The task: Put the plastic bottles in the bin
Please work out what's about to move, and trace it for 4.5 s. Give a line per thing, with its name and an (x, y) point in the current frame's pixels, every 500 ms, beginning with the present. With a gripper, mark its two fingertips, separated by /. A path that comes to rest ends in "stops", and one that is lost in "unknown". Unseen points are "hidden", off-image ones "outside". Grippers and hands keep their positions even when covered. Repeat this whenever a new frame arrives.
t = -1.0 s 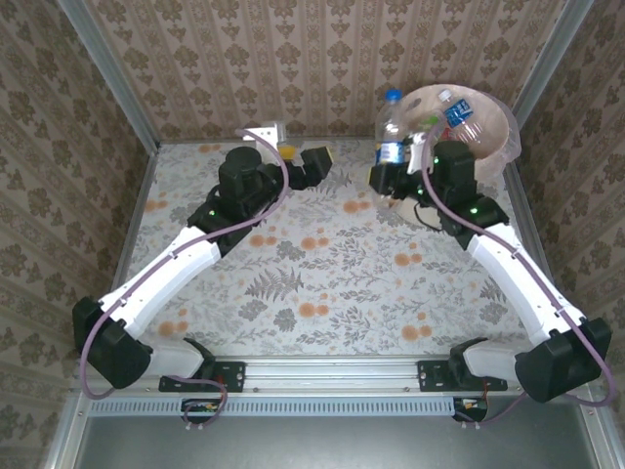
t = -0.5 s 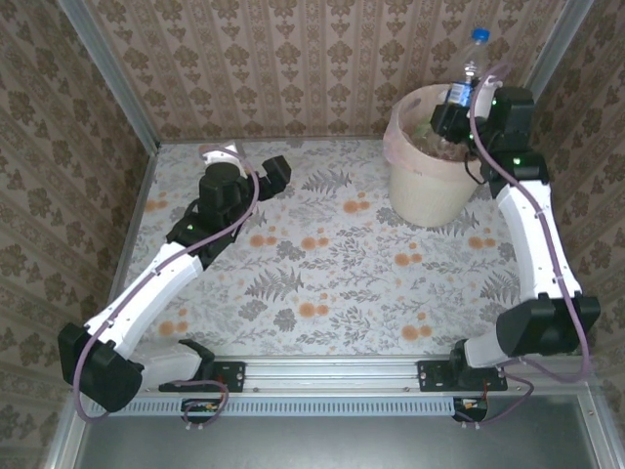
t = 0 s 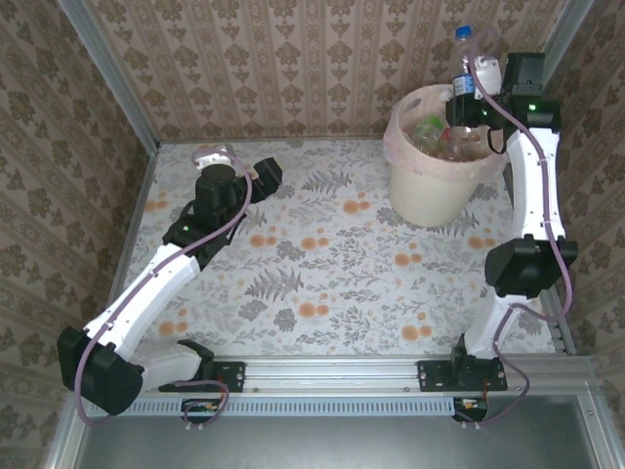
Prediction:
clear plastic bottle with blue cap: (465, 87) (459, 116) (456, 127) stops
robot's left gripper: (241, 179)/(272, 164) (240, 181)/(270, 166) (240, 182)/(270, 165) (240, 182)/(270, 166) (231, 191)/(261, 174) (191, 204)/(223, 185) (144, 238)/(178, 217) (163, 244)/(196, 232) (171, 229)/(205, 222) (182, 227)/(215, 223)
robot's right gripper: (450, 109)/(468, 106) (444, 134)/(473, 124) (450, 122)/(467, 120) (451, 126)/(468, 121) (454, 127)/(476, 122) (457, 147)/(496, 148) (474, 193)/(509, 210) (455, 219)/(486, 235) (424, 214)/(457, 217) (418, 218)/(450, 219)

